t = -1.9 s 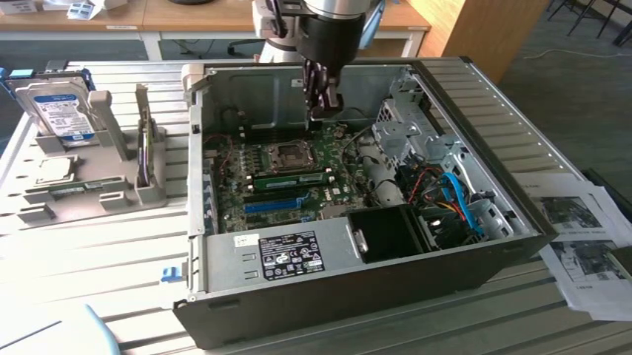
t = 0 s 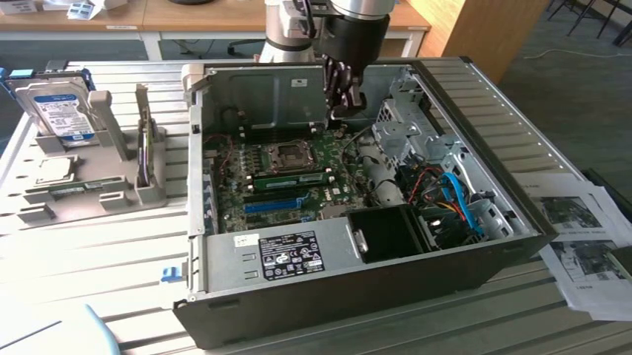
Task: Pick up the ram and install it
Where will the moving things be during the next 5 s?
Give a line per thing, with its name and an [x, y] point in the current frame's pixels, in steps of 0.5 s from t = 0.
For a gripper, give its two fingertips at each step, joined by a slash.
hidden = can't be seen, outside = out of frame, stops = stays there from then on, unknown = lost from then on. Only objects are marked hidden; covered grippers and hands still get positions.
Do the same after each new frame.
black robot gripper: [332, 129]/[331, 125] [334, 129]/[333, 125] [337, 129]/[336, 125] [340, 128]/[339, 125] [342, 128]/[341, 124] [343, 128]/[342, 124] [343, 129]/[342, 125] [342, 134]/[341, 130] [342, 139]/[341, 135] [341, 142]/[340, 138] [340, 144]/[339, 141]

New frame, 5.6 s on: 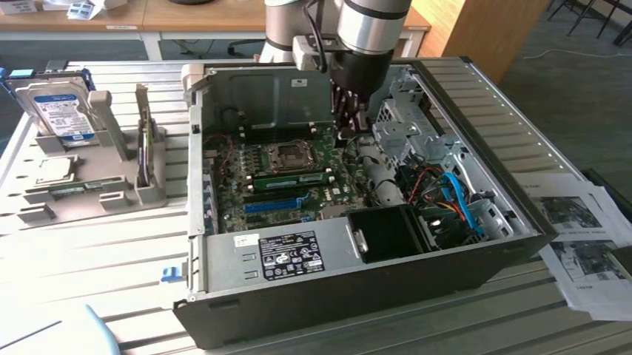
black robot gripper: [340, 148]/[339, 144] [339, 149]/[338, 145] [339, 151]/[338, 147] [338, 152]/[337, 148] [338, 154]/[337, 150] [338, 156]/[337, 152] [337, 158]/[336, 154] [337, 159]/[336, 155] [336, 161]/[335, 157] stops

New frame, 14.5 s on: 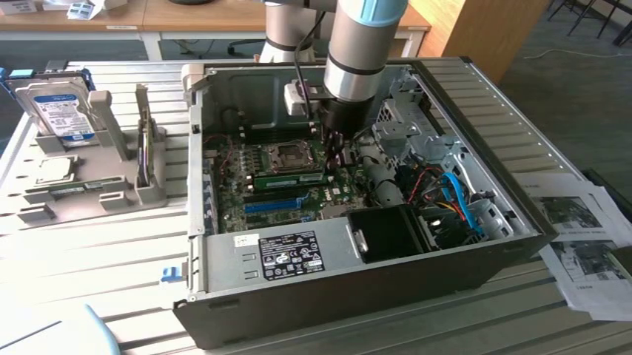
black robot gripper: [330, 176]/[329, 172] [330, 176]/[329, 172] [330, 177]/[329, 173] [330, 177]/[329, 173] [330, 174]/[329, 170] [330, 171]/[329, 167] [331, 168]/[330, 164] stops

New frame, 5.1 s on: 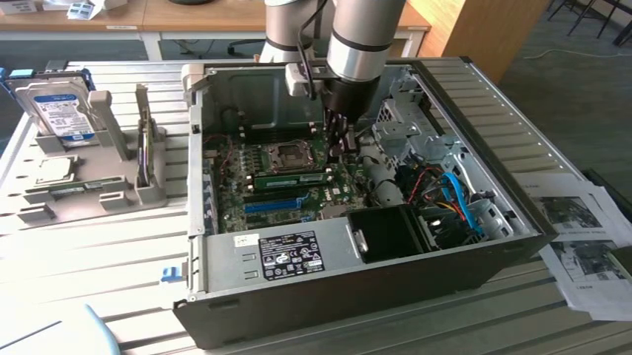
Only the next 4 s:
black robot gripper: [332, 163]/[331, 159] [329, 163]/[328, 159] [325, 163]/[324, 159] [322, 163]/[321, 159] [319, 163]/[318, 159] [313, 163]/[313, 159] [308, 164]/[307, 160] [302, 165]/[302, 161] [295, 166]/[295, 162]

